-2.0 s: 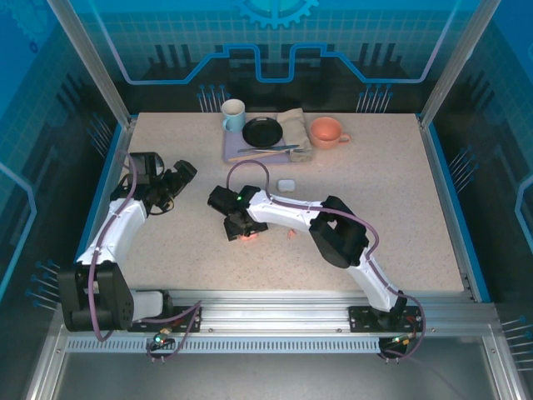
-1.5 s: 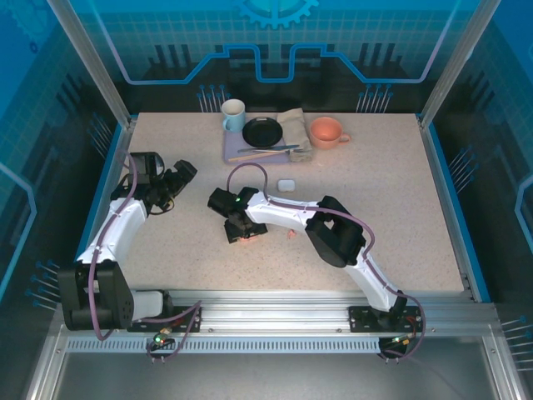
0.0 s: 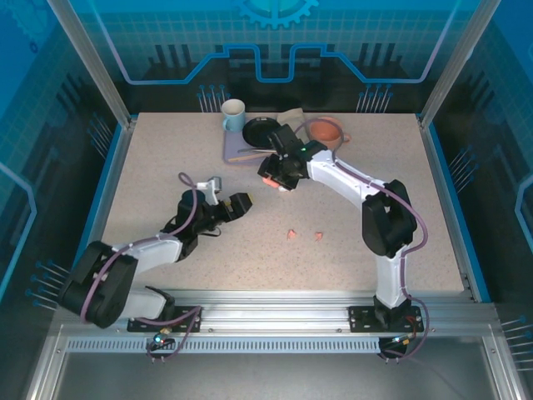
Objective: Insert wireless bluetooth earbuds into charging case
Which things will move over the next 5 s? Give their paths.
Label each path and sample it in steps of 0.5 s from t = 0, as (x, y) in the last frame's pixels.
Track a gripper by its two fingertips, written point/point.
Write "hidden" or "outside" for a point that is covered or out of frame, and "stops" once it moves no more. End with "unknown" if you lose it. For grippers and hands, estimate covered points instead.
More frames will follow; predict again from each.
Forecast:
robot's left gripper: (238, 200)/(253, 196) (257, 190)/(269, 187) (262, 182)/(271, 181) (264, 184)/(272, 182) (266, 180)/(272, 178) (268, 179)/(271, 178) (270, 184)/(274, 184) stops
robot's right gripper: (265, 173)/(279, 182) (260, 174)/(272, 184) (260, 175)/(272, 186) (260, 174)/(272, 185) (260, 172)/(271, 184) (259, 170)/(273, 184) (297, 142)/(310, 159) (291, 175)/(304, 181) (275, 175)/(287, 178) (274, 180)/(284, 181) (292, 179)/(302, 184)

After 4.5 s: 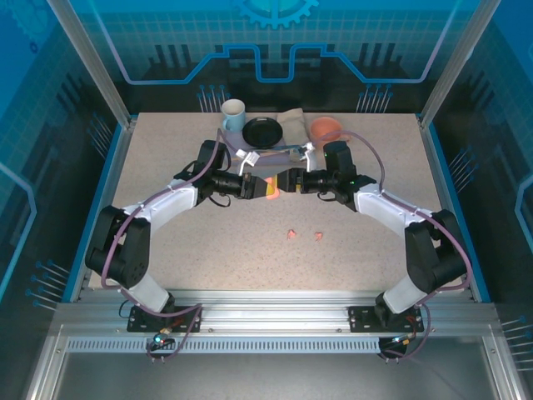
pink earbud charging case: (272, 188) (273, 184) (274, 181) (274, 179) (273, 177) (273, 172) (278, 171) (281, 180) (279, 186) (275, 189) (272, 193)
robot's left gripper: (272, 190)/(274, 190) (273, 186)/(275, 186) (274, 184)/(276, 184) (275, 182)/(277, 182) (275, 182)/(277, 182) (274, 180)/(280, 182) (270, 164)/(277, 169) (270, 179)/(275, 179) (269, 186)/(274, 185) (266, 191)/(272, 190) (266, 195)/(271, 194)
robot's right gripper: (274, 180)/(284, 181) (292, 179)/(302, 184) (288, 180)/(293, 183) (281, 182)/(285, 184) (279, 181)/(280, 182) (280, 178)/(280, 178) (288, 174)/(288, 174) (290, 176)/(290, 176) (286, 189)/(286, 189) (284, 191)/(284, 191) (279, 189)/(279, 189)

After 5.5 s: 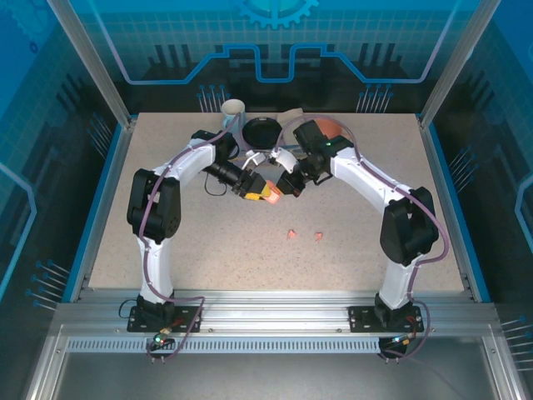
pink earbud charging case: (272, 193) (272, 193) (273, 190) (275, 182) (274, 185) (263, 186) (254, 184) stops
robot's left gripper: (267, 199)/(270, 197) (269, 200)/(271, 199) (270, 200)/(271, 200) (275, 186)/(277, 189) (277, 188)/(281, 193) (264, 187)/(268, 192) (256, 185)/(260, 190) stops
robot's right gripper: (278, 188)/(278, 188) (279, 189)/(279, 189) (286, 176)/(294, 171) (318, 166)/(332, 169) (314, 183)/(331, 187) (297, 212)/(315, 214) (284, 230)/(301, 237) (282, 231)/(298, 239) (284, 226)/(297, 234) (280, 223)/(292, 230) (281, 225)/(294, 231)

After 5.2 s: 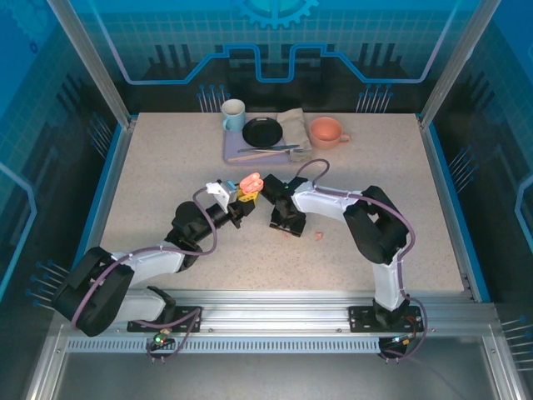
pink earbud charging case: (252, 184) (252, 184) (252, 184) (252, 185) (252, 186) (256, 187) (266, 179) (275, 172) (278, 165) (279, 162) (280, 161)
robot's left gripper: (253, 185)/(257, 189) (253, 185)/(257, 190) (253, 185)/(257, 190) (253, 186)/(257, 191) (253, 187)/(258, 192) (257, 188)/(261, 193) (268, 181)/(272, 185) (278, 173)/(281, 177) (283, 166)/(286, 171) stops
robot's right gripper: (281, 226)/(293, 232) (283, 228)/(293, 232) (285, 228)/(293, 232) (287, 229)/(292, 231) (291, 221)/(297, 224) (302, 200)/(308, 203) (307, 169)/(313, 172) (292, 150)/(298, 152) (279, 149)/(285, 149) (275, 158)/(280, 158) (279, 155)/(284, 156)

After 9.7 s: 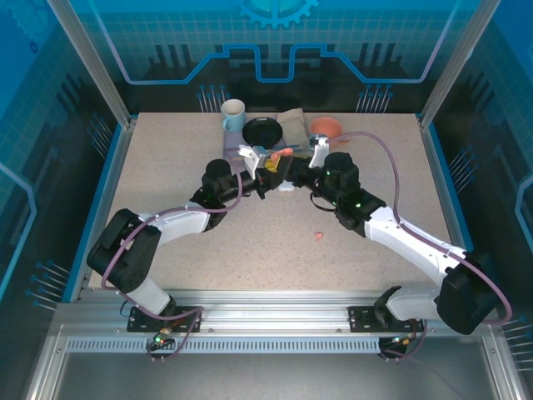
pink earbud charging case: (281, 158) (281, 159) (281, 161) (280, 170) (279, 182) (278, 191) (273, 189) (267, 185) (259, 180) (248, 177) (248, 177)
pink earbud: hidden hidden hidden hidden (280, 189) (281, 196) (276, 193) (270, 188) (262, 182) (251, 179) (251, 179)
robot's left gripper: (285, 161)/(288, 166) (284, 160)/(288, 164) (284, 164)/(288, 168) (284, 174)/(288, 178) (283, 187)/(287, 190) (280, 195)/(284, 199) (279, 215)/(282, 219) (272, 198)/(276, 202) (254, 184)/(259, 188) (246, 181)/(252, 184) (246, 180)/(252, 184)
robot's right gripper: (280, 156)/(288, 157) (282, 153)/(286, 155) (281, 156)/(284, 157) (283, 164)/(285, 165) (283, 170)/(289, 172) (291, 185)/(299, 187) (301, 199)/(309, 201) (304, 219)/(315, 223) (286, 245)/(300, 247) (291, 243)/(302, 245) (309, 245)/(320, 248)

